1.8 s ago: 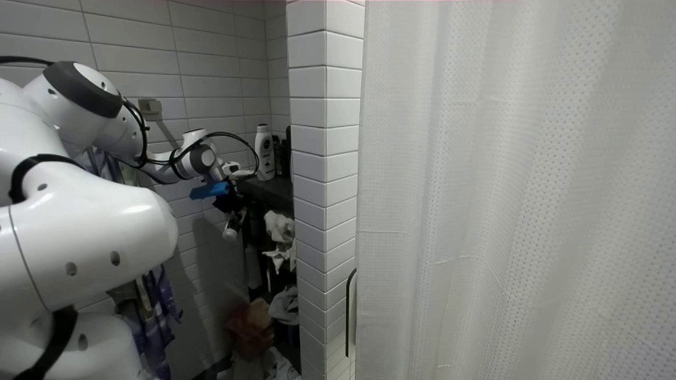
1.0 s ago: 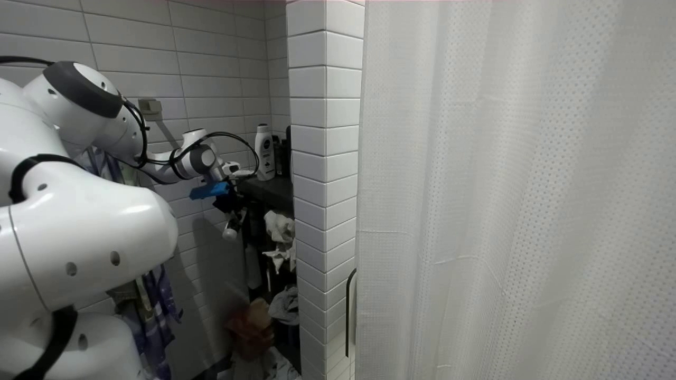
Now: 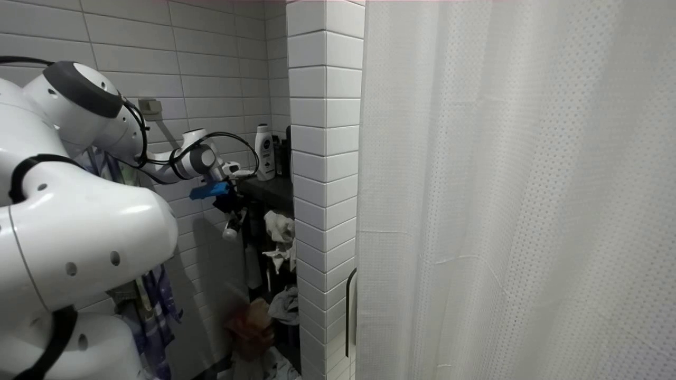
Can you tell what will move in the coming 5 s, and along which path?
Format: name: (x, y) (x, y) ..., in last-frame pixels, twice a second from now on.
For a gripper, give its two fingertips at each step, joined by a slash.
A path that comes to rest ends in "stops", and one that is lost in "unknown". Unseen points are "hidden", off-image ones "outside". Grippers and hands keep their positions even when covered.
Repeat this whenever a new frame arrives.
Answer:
small dark bottle with white cap: (233, 224) (233, 224) (233, 226) (234, 243) (241, 235) (248, 228) (253, 225) (256, 229) (258, 231) (257, 227) (255, 223)
gripper: (240, 219)/(237, 219) (240, 219)/(237, 219) (239, 219)/(237, 220) (242, 240)/(239, 240) (252, 237)/(250, 237) (255, 222)/(253, 222) (260, 216)/(259, 216) (263, 220)/(262, 220) (263, 223)/(262, 223) (265, 218)/(263, 218) (270, 215)/(269, 215)

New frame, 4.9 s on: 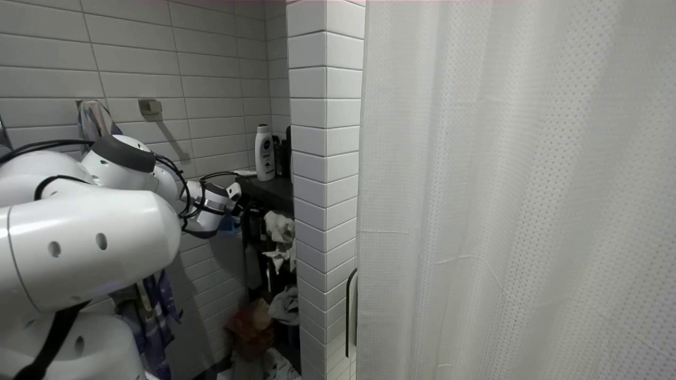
gripper: (269, 216)/(268, 216) (270, 217)/(268, 217) (271, 221)/(270, 221) (272, 217)/(270, 217) (273, 216)/(268, 217) (273, 217)/(266, 217) (269, 216)/(258, 217) (269, 218)/(258, 220) (267, 221)/(258, 223) (266, 220)/(257, 222) (262, 219)/(253, 220)

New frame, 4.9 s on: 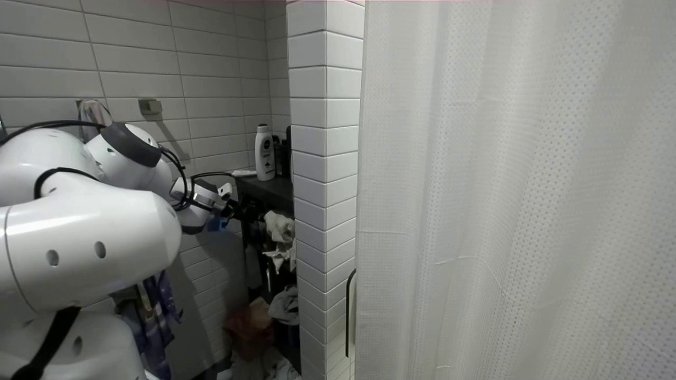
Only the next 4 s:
gripper: (263, 219)/(253, 220) (260, 220)/(250, 221) (257, 221)/(246, 223) (251, 223)/(238, 224) (243, 227)/(228, 229) (240, 230)/(223, 235) (232, 231)/(212, 239) (224, 238)/(200, 248) (220, 243)/(195, 256)

